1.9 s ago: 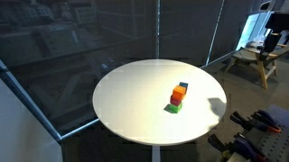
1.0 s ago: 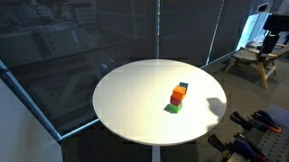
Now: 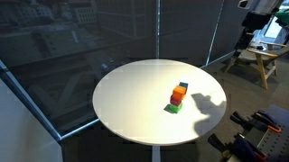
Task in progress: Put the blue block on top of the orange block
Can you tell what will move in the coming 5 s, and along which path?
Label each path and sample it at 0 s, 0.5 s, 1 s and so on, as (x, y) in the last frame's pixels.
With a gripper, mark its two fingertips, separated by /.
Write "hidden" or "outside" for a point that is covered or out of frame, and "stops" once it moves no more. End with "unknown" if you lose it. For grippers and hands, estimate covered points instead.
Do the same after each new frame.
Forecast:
gripper: (236, 51)/(235, 57) (225, 51)/(224, 57) (217, 52)/(216, 58) (209, 55)/(208, 61) (202, 58)/(201, 64) (198, 63)/(196, 69) (195, 68)/(193, 75) (191, 73)/(190, 80) (190, 74)/(189, 81) stops

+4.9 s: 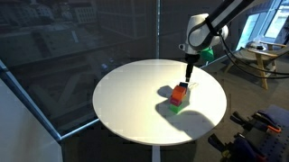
blue block: (183, 87) (183, 87) (183, 87) (183, 87) (183, 87) (183, 87) (183, 86) (184, 83) (185, 78) (185, 74) (184, 74)
gripper: (189, 75)/(187, 81) (187, 77)/(184, 84) (187, 79)/(185, 86) (188, 81)/(186, 88) (187, 84)/(186, 90) (187, 86)/(186, 90) (187, 84)/(186, 88) (188, 81)/(187, 86) (189, 76)/(188, 80) (191, 71)/(189, 75) (190, 72)/(188, 75)

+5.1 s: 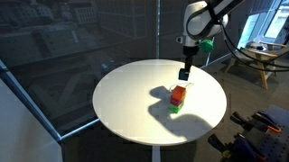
blue block: (183, 74) (180, 76) (179, 76) (180, 78) (182, 81) (182, 82) (181, 83) (180, 83) (179, 83) stops
gripper: (189, 72)/(187, 76) (185, 74)/(184, 78) (184, 74)/(183, 78) (185, 75)/(184, 79) (186, 77)/(186, 82) (187, 79)/(186, 84) (186, 79)/(185, 84) (186, 79)/(183, 84) (185, 80)/(182, 85) (185, 81)/(181, 86) (186, 78)/(180, 86)

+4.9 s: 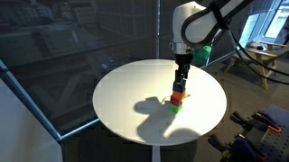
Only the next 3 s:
gripper: (186, 78)/(180, 86) (186, 78)/(180, 86) (187, 72)/(181, 79) (192, 67)/(185, 73) (200, 63)/(192, 69) (204, 62)/(195, 68) unknown

